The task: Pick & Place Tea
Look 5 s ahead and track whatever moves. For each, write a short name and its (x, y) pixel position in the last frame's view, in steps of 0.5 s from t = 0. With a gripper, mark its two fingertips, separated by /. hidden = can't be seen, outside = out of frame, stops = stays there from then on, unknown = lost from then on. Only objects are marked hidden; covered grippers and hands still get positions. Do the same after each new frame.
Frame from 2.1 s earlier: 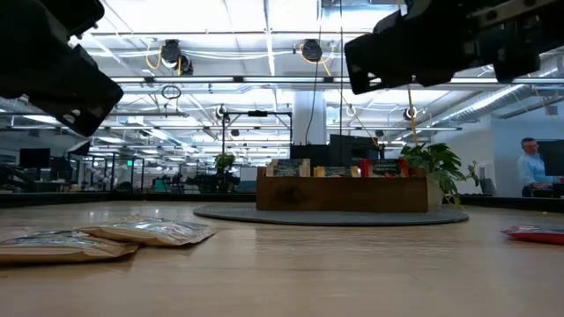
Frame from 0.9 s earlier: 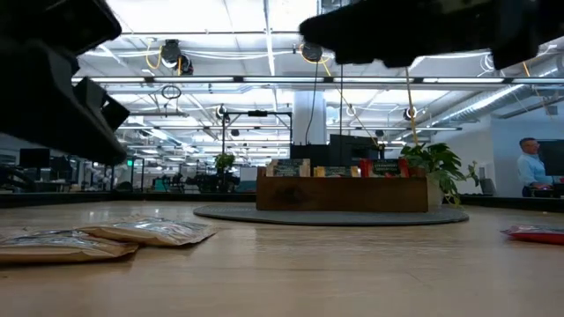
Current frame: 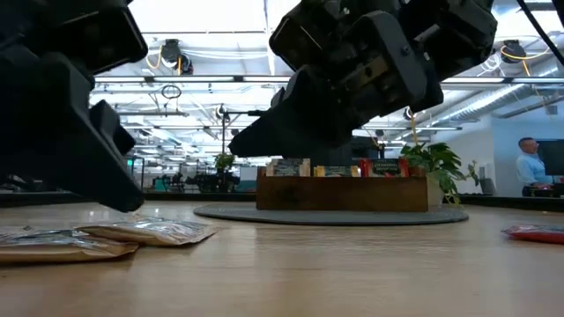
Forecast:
tan tea packet: (150, 232) (178, 228) (197, 225) (197, 225) (197, 225) (197, 225) (199, 223) (189, 191) (223, 114) (258, 95) (273, 127)
tan tea packet: (55, 247) (82, 243) (113, 242) (113, 242) (114, 242) (115, 242) (127, 243) (91, 249) (63, 253) stops
left gripper: (134, 208)/(134, 145) (152, 227)/(154, 217) (175, 229)/(179, 220) (175, 229)/(179, 220) (175, 229)/(180, 220) (176, 229)/(181, 220) (179, 230)/(184, 220) (125, 206)/(131, 193) (59, 184)/(80, 174) (41, 179)/(71, 174) (42, 178)/(72, 173)
right gripper: (230, 147)/(238, 154) (233, 163)/(239, 170) (250, 195)/(257, 205) (247, 200)/(252, 218) (241, 200)/(241, 215) (236, 200)/(230, 212) (236, 200)/(237, 210) (230, 164)/(236, 172) (254, 91)/(259, 98) (279, 76)/(283, 82) (291, 107)/(294, 113)

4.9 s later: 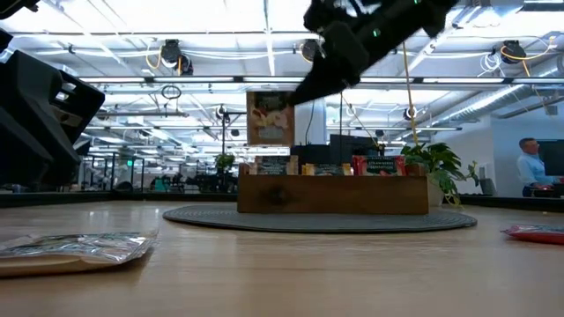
tan tea packet: (271, 118) (275, 148) (274, 167) (274, 169) (274, 181) stops
red tea packet: (545, 234) (545, 234) (545, 234) (545, 234) (545, 234) (545, 234) (545, 234) (545, 235) (546, 237) (551, 239) (558, 241)
left gripper: (42, 178)/(72, 173) (50, 178)/(77, 174) (62, 179)/(86, 176) (78, 178)/(100, 173) (72, 185)/(96, 180) (175, 136)/(191, 125) (278, 87)/(287, 69) (374, 76)/(373, 61) (461, 124)/(447, 126) (495, 146)/(473, 156) (494, 152)/(467, 164)
right gripper: (288, 99)/(292, 104) (293, 130)/(297, 136) (293, 154)/(298, 160) (296, 157)/(301, 162) (282, 137)/(288, 144) (374, 133)/(366, 129) (465, 130)/(443, 114) (520, 149)/(495, 123) (521, 204)/(506, 166) (534, 225)/(514, 173) (556, 225)/(520, 155)

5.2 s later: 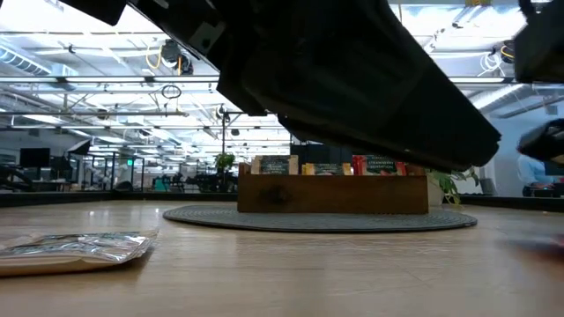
red tea packet: (561, 241) (502, 250) (430, 256) (439, 250) (446, 246) (447, 245) (432, 252) (412, 262) (393, 271) (387, 272) (399, 269)
left gripper: (493, 154)/(465, 167) (495, 183)/(467, 192) (418, 251)/(412, 241) (426, 248)/(423, 237) (430, 245)/(429, 234) (418, 244)/(417, 234) (392, 242)/(392, 232) (363, 240)/(363, 228) (334, 238)/(335, 225) (319, 230)/(323, 217) (324, 229)/(328, 217)
right gripper: (562, 225)/(522, 148) (534, 245)/(527, 227) (462, 247)/(453, 236) (477, 210)/(470, 199) (490, 187)/(484, 176) (494, 220)/(487, 210) (500, 205)/(481, 192) (506, 178)/(473, 162) (512, 151)/(464, 131) (516, 161)/(464, 137) (509, 179)/(465, 156)

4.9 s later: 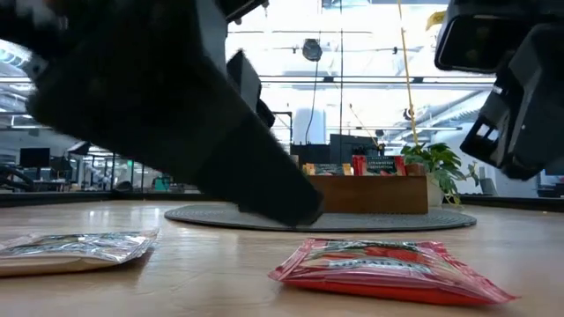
red tea packet: (384, 271) (458, 262) (457, 250) (459, 246) (463, 244) (405, 253) (353, 261) (392, 253) (431, 245) (449, 242) (452, 244)
left gripper: (310, 222)/(316, 210) (379, 259)/(379, 248) (385, 250)/(385, 240) (391, 248)/(391, 239) (396, 248)/(397, 239) (352, 225)/(354, 215) (311, 206)/(315, 196) (340, 225)/(343, 215) (368, 244)/(370, 234) (381, 251)/(383, 242) (381, 252)/(383, 242)
right gripper: (518, 176)/(465, 150) (471, 192)/(464, 180) (487, 230)/(475, 218) (481, 237)/(470, 225) (469, 236)/(460, 225) (453, 209)/(446, 199) (435, 185)/(435, 176) (418, 201)/(439, 194) (401, 216)/(443, 211) (427, 216)/(438, 210) (463, 219)/(449, 214)

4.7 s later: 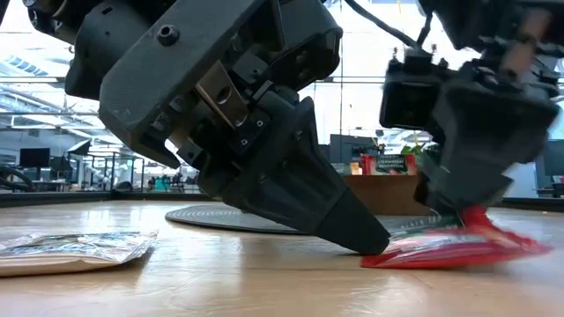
red tea packet: (451, 243) (453, 245) (452, 242) (450, 237) (449, 237) (455, 238) (443, 237) (437, 227) (421, 167) (371, 87) (376, 146)
wooden tea box: (340, 192) (344, 192) (341, 192) (339, 192) (335, 192) (330, 192) stops
round grey mat: (328, 218) (331, 218) (328, 218) (326, 218) (321, 218) (316, 217) stops
left gripper: (382, 252)/(383, 242) (380, 252)/(382, 242) (381, 252)/(383, 242) (382, 252)/(383, 242) (383, 252)/(385, 242) (386, 257)/(388, 247) (360, 234)/(362, 223) (279, 128)/(281, 120) (210, 162)/(234, 158) (214, 204)/(232, 189) (209, 213)/(229, 199)
right gripper: (449, 211)/(434, 204) (471, 224)/(460, 220) (484, 220)/(464, 217) (489, 213)/(464, 211) (462, 213)/(446, 210) (457, 221)/(442, 216) (449, 223)/(438, 216) (445, 211)/(436, 203) (432, 137)/(423, 129) (384, 71)/(381, 67) (386, 131)/(383, 126)

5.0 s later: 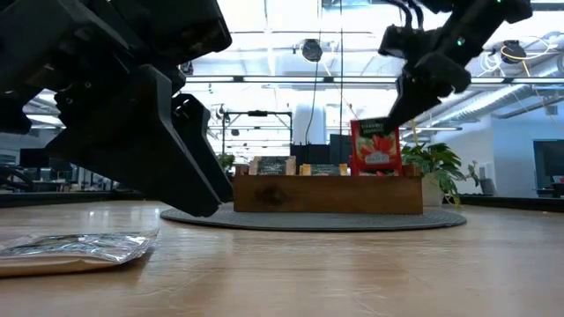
tan tea packet: (63, 253) (63, 253) (63, 253) (63, 253) (63, 253) (60, 245) (53, 224) (66, 227) (84, 237) (91, 241) (91, 241)
red tea packet: (376, 146) (381, 168) (380, 179) (377, 181) (377, 181) (377, 181) (377, 181) (378, 181) (379, 181) stops
left gripper: (209, 213)/(229, 199) (209, 213)/(229, 199) (206, 211)/(229, 199) (172, 196)/(191, 185) (80, 190)/(90, 177) (10, 224)/(18, 210) (2, 261)/(3, 241) (2, 274)/(8, 253) (4, 281)/(17, 261) (4, 284)/(21, 264) (4, 284)/(21, 264)
right gripper: (386, 131)/(383, 126) (392, 147)/(389, 142) (386, 121)/(383, 115) (372, 92)/(367, 85) (302, 138)/(294, 128) (208, 201)/(199, 187) (199, 206)/(190, 187) (202, 187)/(198, 191) (208, 162)/(210, 197) (182, 148)/(185, 197) (164, 167)/(173, 211)

